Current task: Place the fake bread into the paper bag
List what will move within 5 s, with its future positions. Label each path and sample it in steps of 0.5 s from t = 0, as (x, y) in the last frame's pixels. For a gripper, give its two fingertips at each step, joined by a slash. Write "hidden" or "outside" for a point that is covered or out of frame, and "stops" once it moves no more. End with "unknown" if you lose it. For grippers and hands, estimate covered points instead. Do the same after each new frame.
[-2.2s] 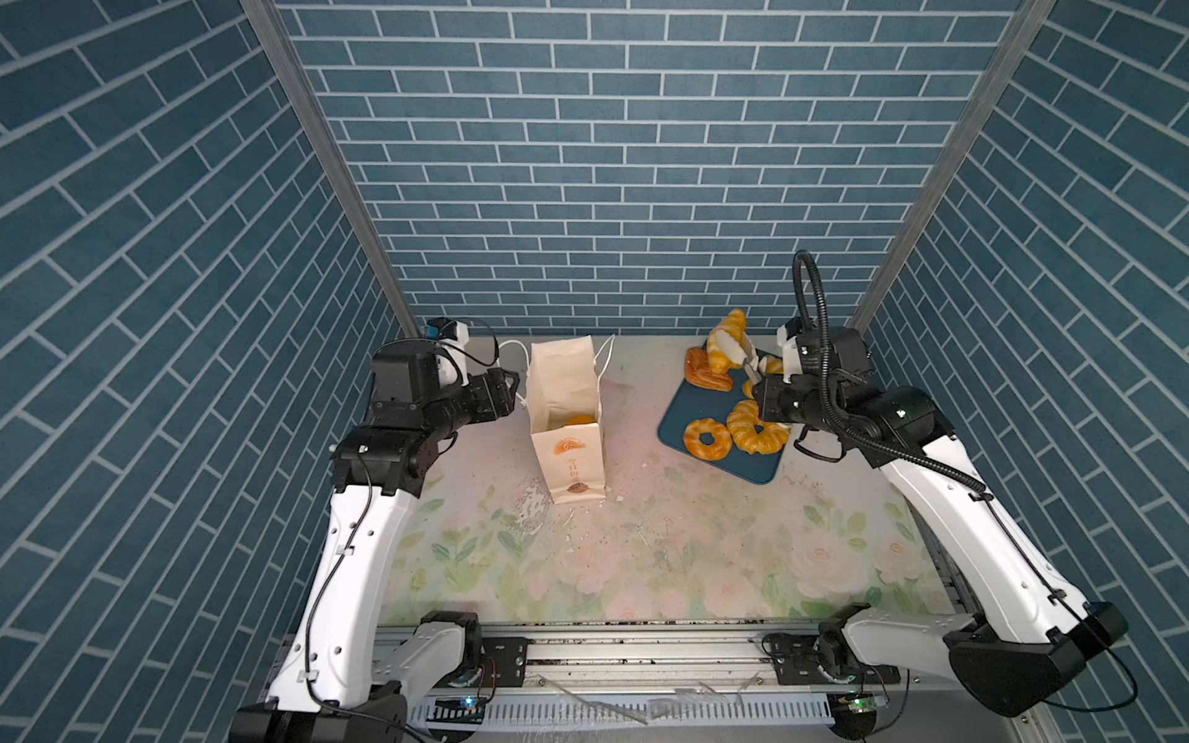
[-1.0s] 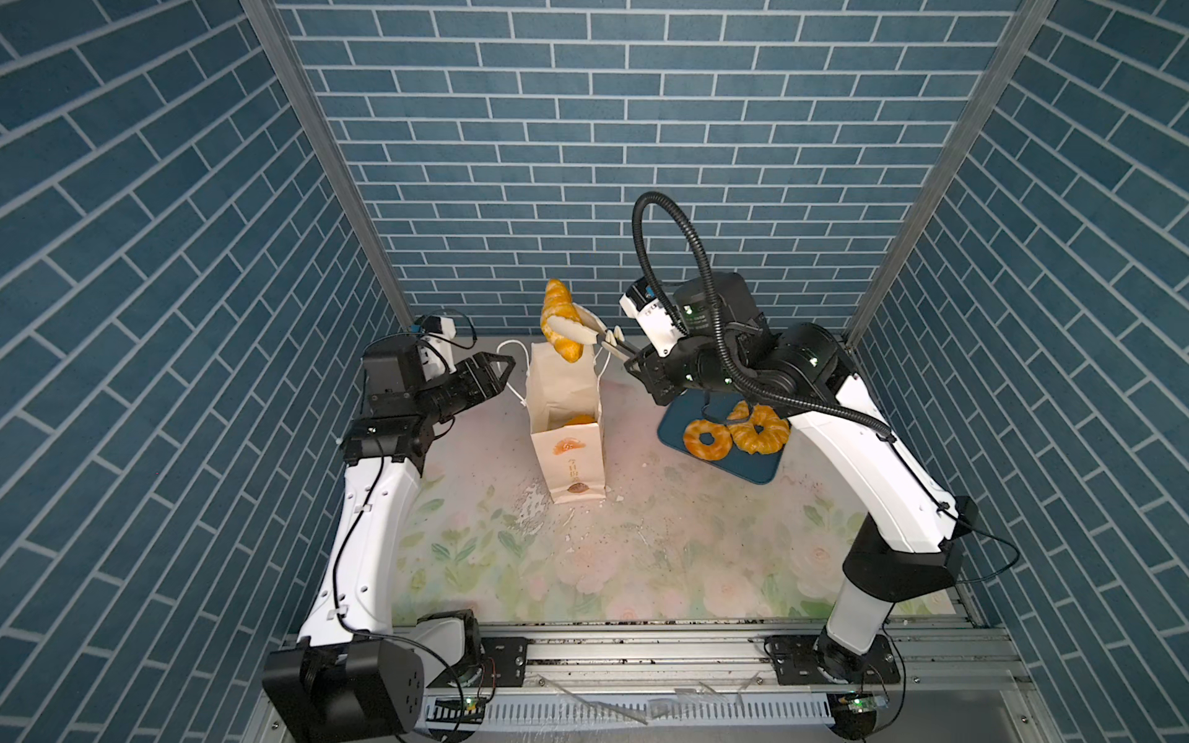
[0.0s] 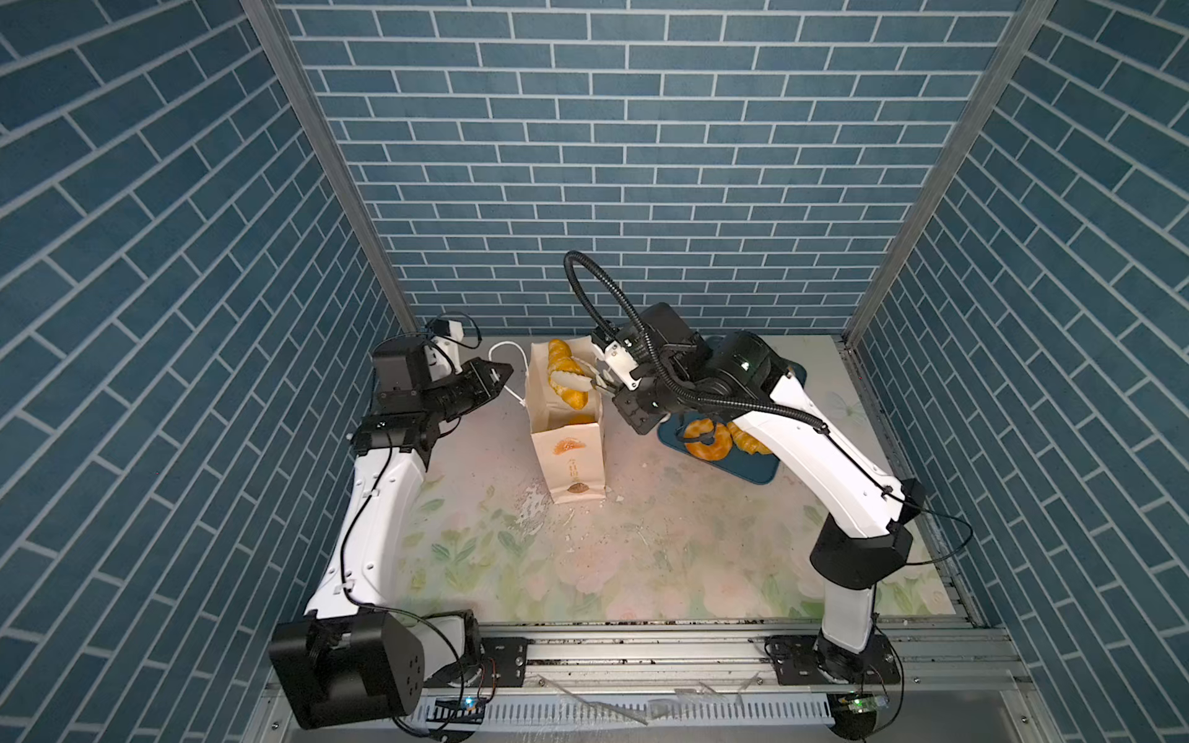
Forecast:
golden croissant: (567, 373) (567, 385) (558, 411) (556, 422) stops
robot's right gripper: (619, 404)/(628, 394) (614, 409)/(628, 394) (610, 404)/(626, 387) (619, 382)/(636, 366) (734, 360)/(755, 355) (742, 432)/(761, 430) (743, 456)/(760, 456) (734, 456)/(751, 456) (724, 448)/(742, 450) stops

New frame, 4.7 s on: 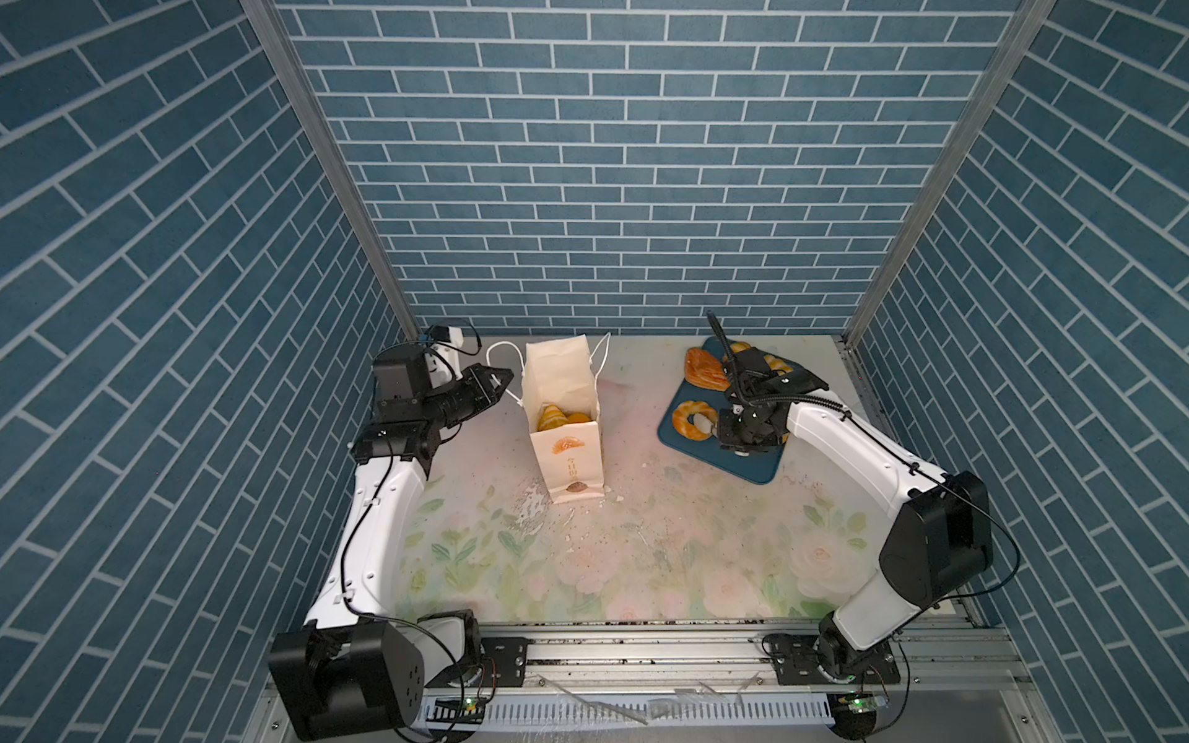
small ring bread: (695, 420) (695, 416) (695, 413) (695, 412) (695, 412) (695, 412) (695, 412) (705, 391) (684, 326) (593, 307) (538, 338)
robot's right gripper: (722, 443)/(741, 445) (720, 443)/(739, 445) (716, 443)/(734, 445) (719, 430)/(737, 433) (716, 432)/(734, 434) (714, 433)/(731, 435) (714, 438)/(728, 439) (723, 429)/(735, 430) (738, 391)/(751, 390) (637, 340)/(649, 332) (611, 381)/(621, 371)

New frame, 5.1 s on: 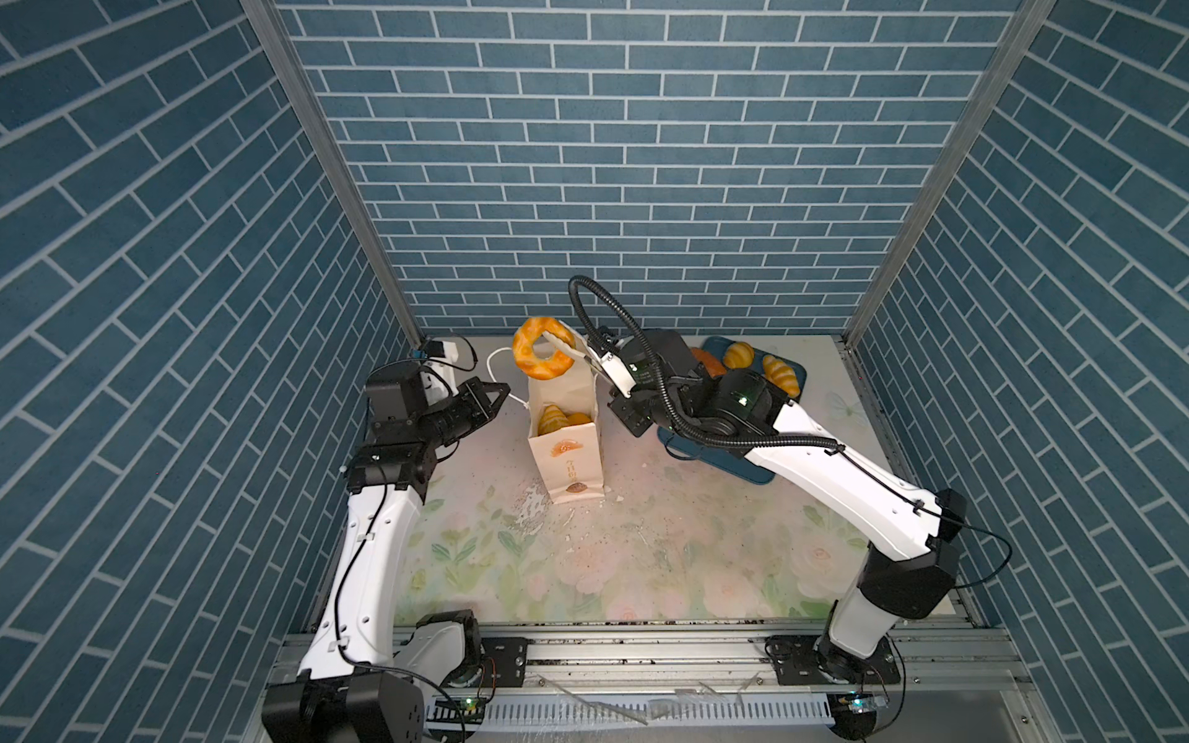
small ring bread: (542, 347) (556, 366) (571, 396) (576, 412) stops
robot's right gripper: (614, 388)/(624, 378) (625, 398)/(635, 388) (624, 407)/(639, 389) (623, 387)/(641, 369) (742, 348)/(769, 342) (781, 412)/(807, 413) (762, 445)/(785, 446) (749, 447)/(771, 447) (747, 435)/(768, 434) (742, 444)/(761, 443) (732, 438)/(746, 437)

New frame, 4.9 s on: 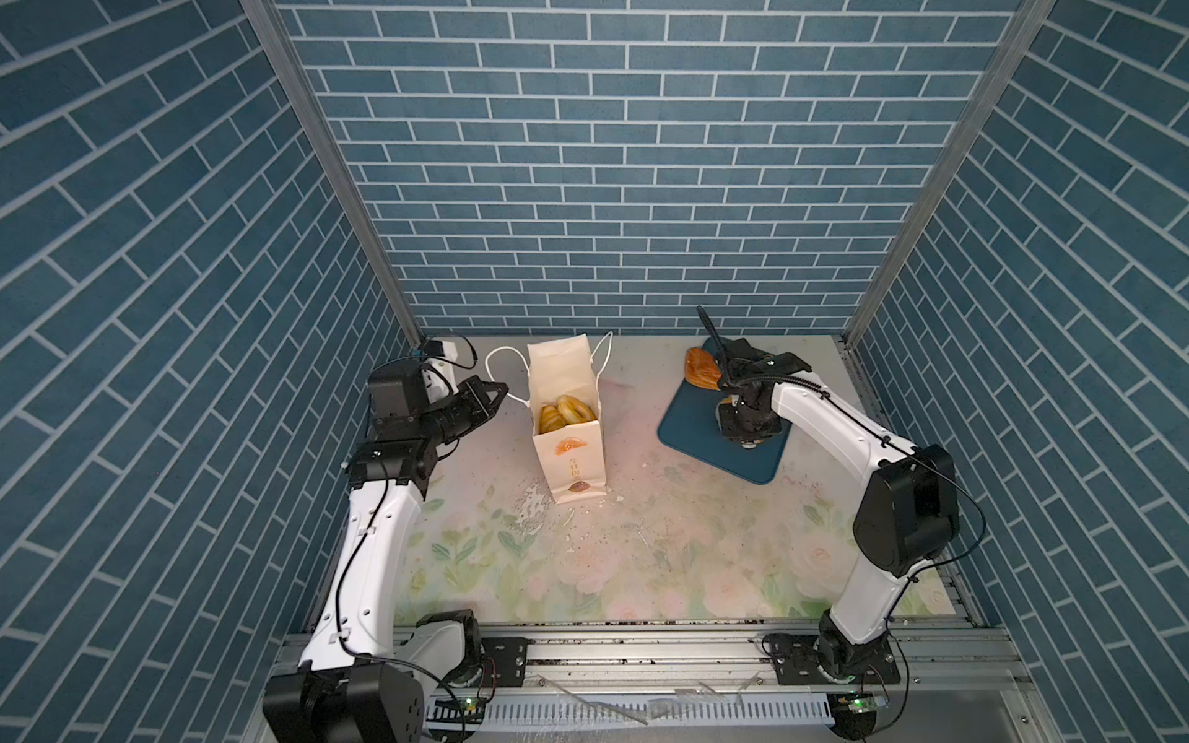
large ridged ring bread: (745, 418) (728, 422) (717, 394) (714, 363) (658, 351) (589, 345) (541, 346) (552, 371) (562, 398) (566, 408) (567, 409)
robot's right gripper: (735, 437)/(749, 435) (726, 442)/(738, 441) (725, 418)/(737, 417) (729, 399)/(742, 397) (701, 369)/(714, 363) (631, 346)/(642, 335) (602, 411)/(610, 401) (615, 422)/(624, 412) (610, 422)/(626, 406) (604, 401)/(620, 385) (683, 334)/(706, 322)

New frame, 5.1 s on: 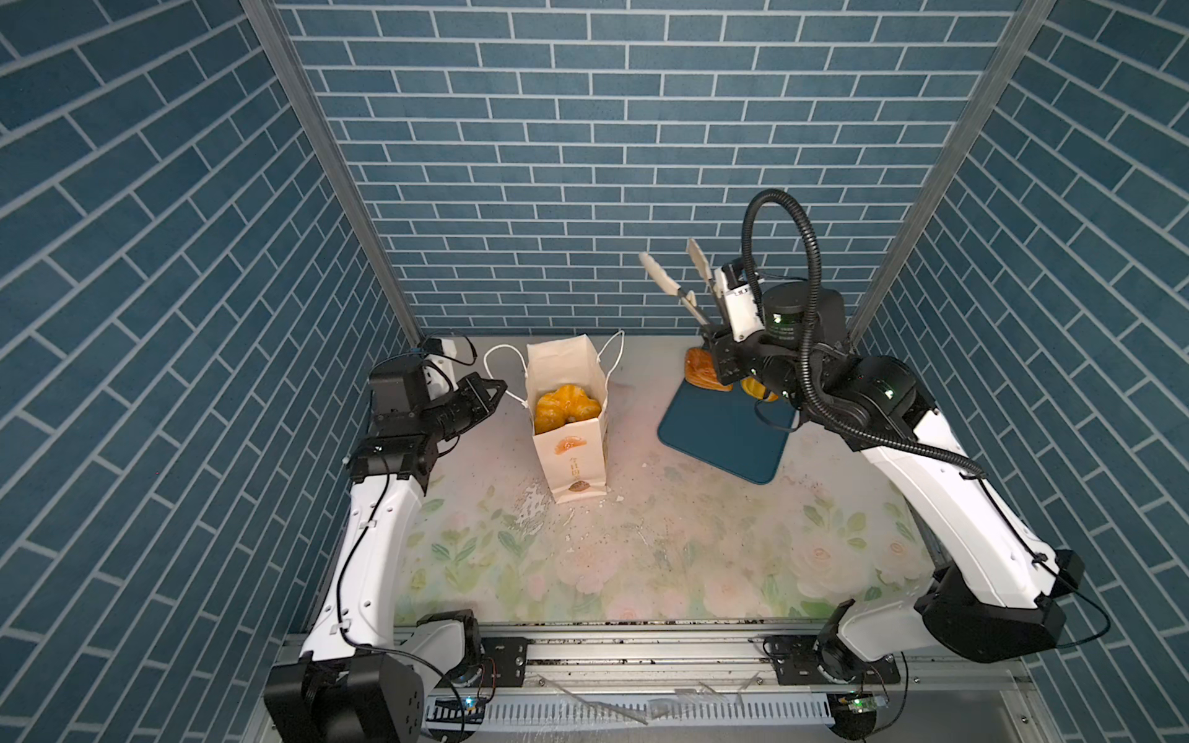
orange-brown triangular pastry: (706, 370) (706, 370) (706, 370) (706, 370) (704, 371) (706, 384) (712, 401) (716, 415) stops
robot's right gripper: (703, 328)/(727, 319) (753, 372)/(776, 369) (739, 390)/(760, 389) (727, 389)/(747, 388) (721, 388)/(740, 386) (725, 400)/(739, 398) (737, 426)/(751, 425) (734, 436)/(757, 435) (737, 432)/(762, 428) (734, 437)/(758, 432) (735, 438)/(752, 434)

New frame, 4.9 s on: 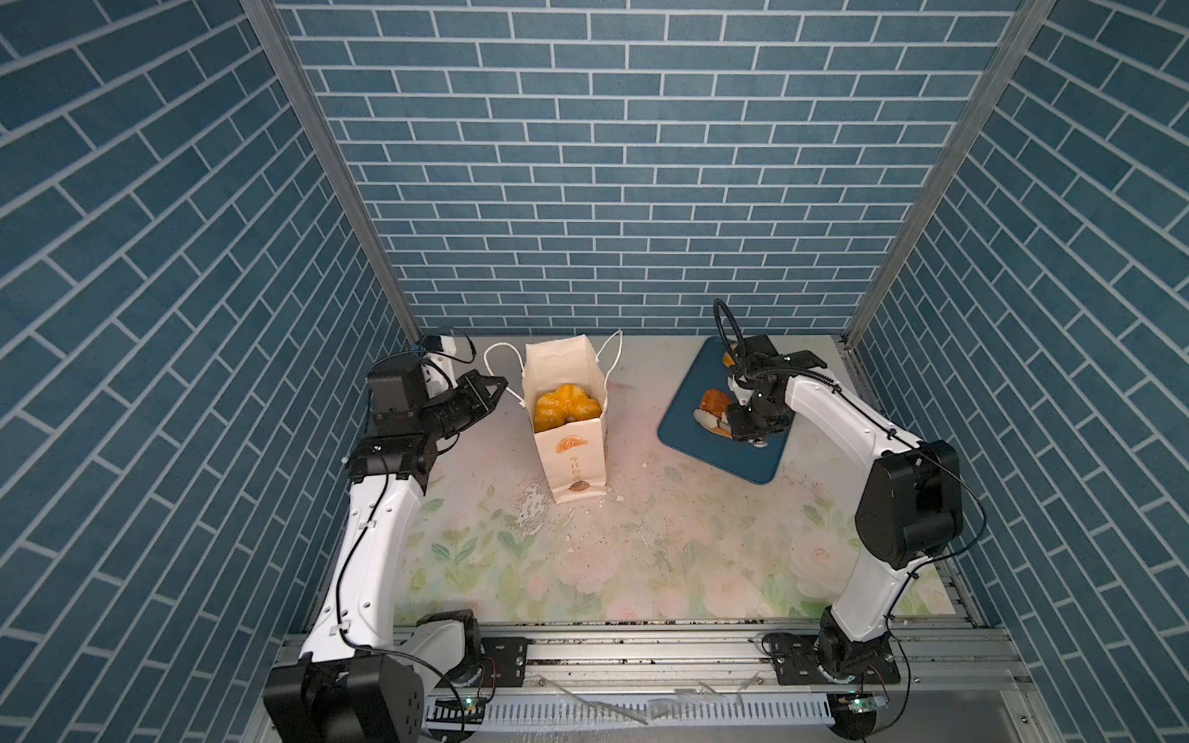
orange-brown triangular pastry: (719, 414) (722, 415) (726, 413) (730, 399) (721, 365) (677, 304) (582, 289) (554, 344) (556, 364) stops
robot's right gripper: (734, 438)/(753, 434) (738, 432)/(753, 429) (744, 431)/(759, 429) (753, 425)/(767, 423) (749, 405)/(764, 403) (728, 343)/(744, 338) (637, 343)/(650, 332) (610, 384)/(621, 373) (611, 407)/(621, 396) stops

